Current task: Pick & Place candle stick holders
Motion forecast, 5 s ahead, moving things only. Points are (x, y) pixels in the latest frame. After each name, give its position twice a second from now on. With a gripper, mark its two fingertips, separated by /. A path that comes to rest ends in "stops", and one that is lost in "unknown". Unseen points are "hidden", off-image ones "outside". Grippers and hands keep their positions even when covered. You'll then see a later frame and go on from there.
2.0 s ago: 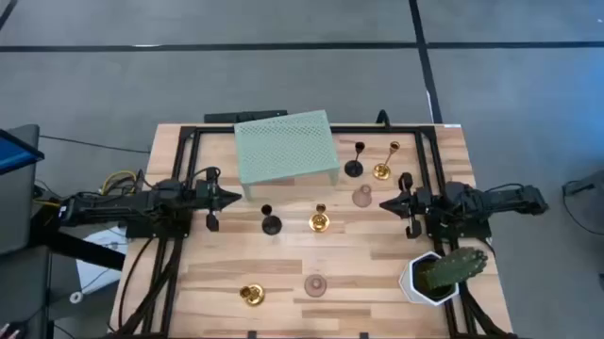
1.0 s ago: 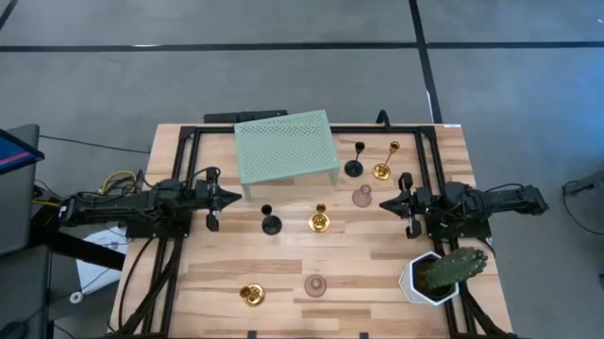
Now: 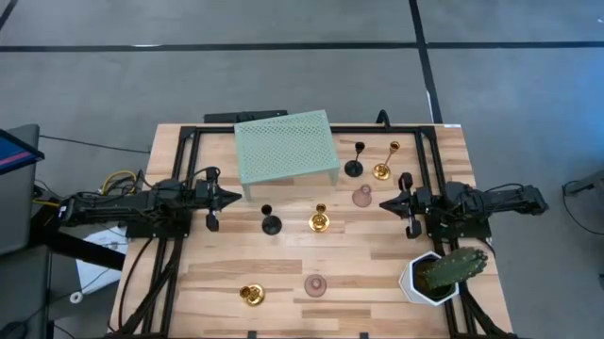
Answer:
robot's right gripper: (379, 205)/(379, 205) (379, 205)/(379, 205) (379, 205)/(379, 205) (379, 205)/(379, 205) (382, 197)/(382, 197) (392, 177)/(392, 177) (396, 168)/(396, 168) (391, 168)/(391, 168) (381, 175)/(382, 174) (380, 169)/(390, 164) (380, 159)/(389, 156)

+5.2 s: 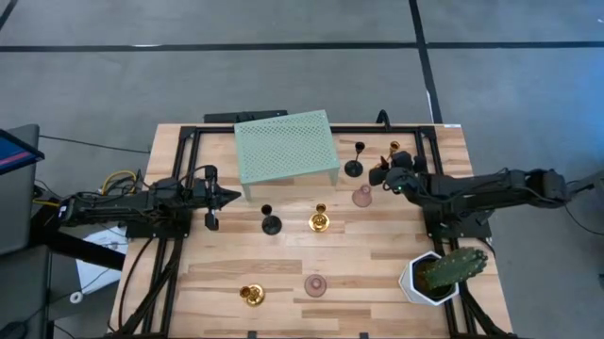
tall gold candlestick holder: (385, 162) (388, 161) (383, 159) (386, 145) (381, 128) (352, 128) (323, 129) (298, 130) (286, 134) (284, 140) (283, 143)
robot's left gripper: (241, 194)/(241, 194) (241, 194)/(241, 194) (241, 194)/(241, 194) (244, 196)/(244, 196) (244, 193)/(244, 194) (244, 191)/(244, 192) (243, 191)/(243, 191) (244, 188)/(244, 188) (242, 172)/(242, 172) (266, 155)/(266, 156) (263, 144)/(263, 144)
robot's right gripper: (381, 156)/(388, 154) (386, 153)/(390, 152) (379, 152)/(379, 151) (384, 138)/(384, 138) (382, 120)/(382, 119) (344, 124)/(344, 124) (320, 124)/(320, 124) (285, 123)/(285, 123) (278, 133)/(278, 132) (278, 137)/(278, 137) (277, 140)/(277, 140)

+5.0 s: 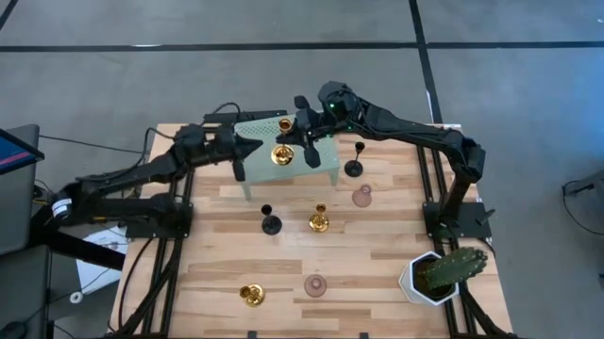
tall gold candlestick holder: (283, 143) (283, 143) (282, 143) (281, 143) (281, 143) (281, 143) (280, 142) (281, 140) (282, 138) (270, 123) (250, 115)
robot's left gripper: (263, 144)/(263, 144) (269, 141)/(269, 142) (270, 143)/(270, 143) (277, 148)/(277, 148) (276, 141)/(276, 142) (277, 141)/(278, 150) (284, 141)/(285, 150) (284, 143)/(284, 144) (284, 142)/(284, 143) (275, 127)/(275, 128) (249, 122)/(249, 122)
robot's right gripper: (277, 140)/(277, 140) (275, 141)/(275, 141) (275, 141)/(275, 141) (275, 141)/(275, 141) (276, 141)/(276, 141) (276, 138)/(276, 138) (274, 140)/(274, 139) (274, 139)/(274, 139) (278, 136)/(278, 133) (302, 133)/(302, 131) (308, 138)/(308, 138)

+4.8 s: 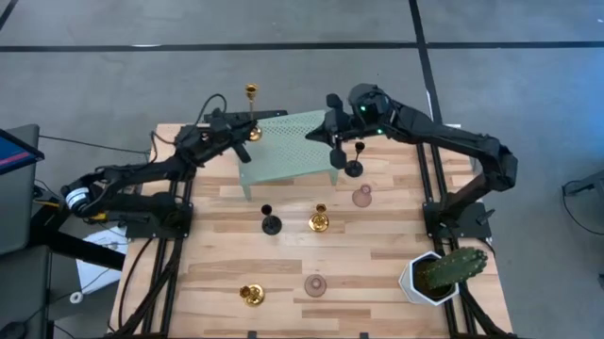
robot's left gripper: (256, 121)/(256, 121) (249, 123)/(249, 123) (253, 124)/(253, 125) (255, 125)/(255, 126) (251, 121)/(253, 123) (252, 121)/(259, 130) (247, 122)/(255, 131) (234, 134)/(240, 145) (245, 153)/(247, 160) (253, 172)/(253, 172) (254, 181)/(254, 181)
robot's right gripper: (306, 137)/(306, 137) (312, 144)/(312, 144) (313, 151)/(313, 151) (313, 151)/(313, 151) (313, 151)/(313, 151) (313, 151)/(313, 151) (313, 152)/(313, 152) (313, 153)/(313, 153) (315, 157)/(315, 157) (331, 166)/(331, 166) (349, 161)/(349, 161)

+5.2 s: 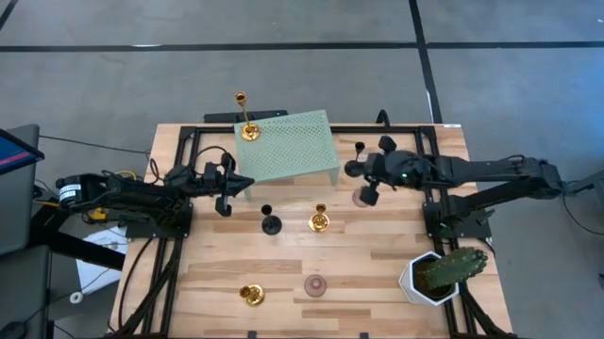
tall black candlestick holder: (355, 161) (355, 161) (355, 161) (355, 161) (355, 161) (355, 161) (355, 160) (358, 155) (346, 145) (309, 132) (291, 124)
robot's right gripper: (352, 166)/(352, 166) (370, 166)/(370, 166) (363, 168)/(363, 168) (354, 160)/(359, 155) (351, 159)/(358, 152) (352, 155)/(357, 150) (353, 151)/(354, 150) (357, 144)/(358, 143) (353, 129)/(354, 128) (303, 121)/(304, 120) (278, 114)/(278, 113)

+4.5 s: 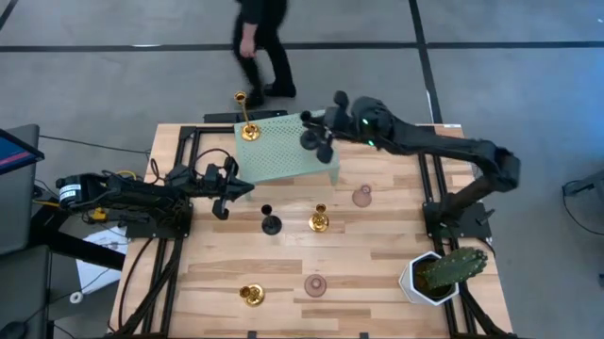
tall black candlestick holder: (309, 132) (291, 124) (280, 118) (279, 118) (281, 120) stops
robot's right gripper: (303, 121)/(304, 120) (278, 114)/(278, 113) (276, 106)/(276, 105) (275, 106)/(275, 105) (275, 112)/(277, 107) (286, 117)/(290, 104) (325, 138)/(326, 135) (350, 164)/(350, 164) (365, 186)/(365, 186) (371, 206)/(371, 206) (374, 206)/(374, 206)

